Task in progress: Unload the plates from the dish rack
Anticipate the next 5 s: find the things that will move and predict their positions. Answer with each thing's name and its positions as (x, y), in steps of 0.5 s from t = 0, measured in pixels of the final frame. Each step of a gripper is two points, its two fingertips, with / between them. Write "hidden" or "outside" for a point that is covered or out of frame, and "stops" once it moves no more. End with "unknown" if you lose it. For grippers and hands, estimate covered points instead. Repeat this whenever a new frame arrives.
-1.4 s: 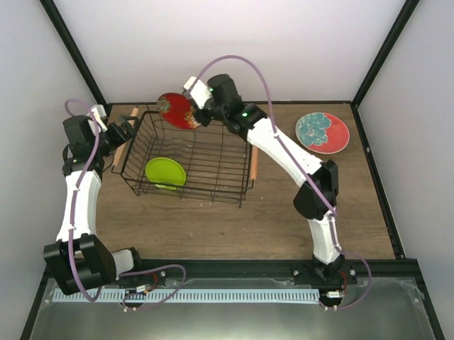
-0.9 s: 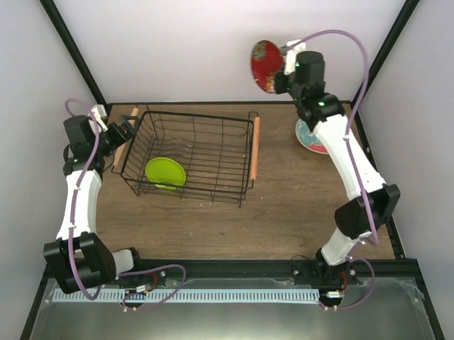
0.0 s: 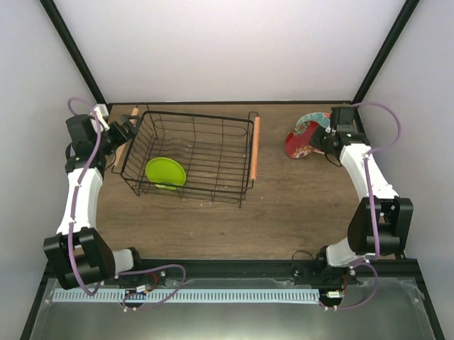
dark red floral plate: (303, 140) (290, 157) (283, 170) (283, 174) stops
lime green plate: (165, 173) (165, 173) (165, 173) (165, 173) (165, 173) (165, 173) (165, 173) (165, 173) (164, 165) (163, 150) (161, 134)
robot's right gripper: (318, 141)/(318, 141) (305, 164)/(305, 164) (296, 169)/(300, 172) (293, 175)/(305, 182) (299, 116)/(313, 121) (190, 109)/(201, 99) (170, 149)/(176, 136) (162, 166)/(168, 153) (164, 166)/(171, 156) (167, 163)/(167, 162) (164, 132)/(165, 130)

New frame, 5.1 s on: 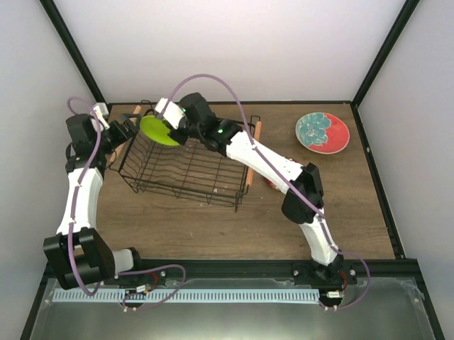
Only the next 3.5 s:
lime green plate: (160, 131) (242, 73) (298, 128) (297, 150) (288, 163) (282, 172) (284, 174) (287, 174)
robot's right gripper: (165, 121)/(166, 120) (248, 62)/(249, 61) (319, 124)/(320, 125) (299, 155)/(300, 156) (294, 167)/(295, 167) (291, 170)/(295, 173) (289, 167)/(301, 177) (289, 164)/(307, 176)

